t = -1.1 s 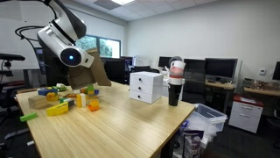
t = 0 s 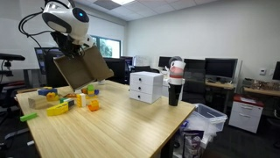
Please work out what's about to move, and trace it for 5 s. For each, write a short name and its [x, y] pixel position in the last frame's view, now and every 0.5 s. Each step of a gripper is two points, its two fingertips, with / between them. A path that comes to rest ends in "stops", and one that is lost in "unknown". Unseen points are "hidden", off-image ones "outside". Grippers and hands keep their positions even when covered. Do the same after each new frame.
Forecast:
brown cardboard box: [82, 69] [81, 73] [80, 79] [78, 87] [80, 84] [82, 80] [82, 85] stops
small blue toy piece: [96, 92] [108, 93] [119, 95] [122, 95] stops
long yellow curved block: [58, 109] [58, 109] [56, 111] [41, 119] stops
white and yellow block: [81, 100] [81, 100] [78, 102] [63, 112] stops
green-topped block stack: [91, 92] [94, 93] [97, 94] [103, 98] stops
green, blue and white block: [67, 103] [67, 103] [65, 104] [54, 111] stops
brown and white toy: [71, 96] [72, 99] [73, 103] [72, 114] stops
gripper: [73, 54]/[73, 54] [73, 55]/[72, 54] [73, 66]/[72, 65] [71, 73]/[70, 73] [70, 70]/[69, 70] [73, 66]/[73, 66] [76, 67]/[75, 66] [77, 67]/[72, 64] [72, 65]/[65, 60] [67, 62]/[59, 57] [65, 61]/[56, 58]

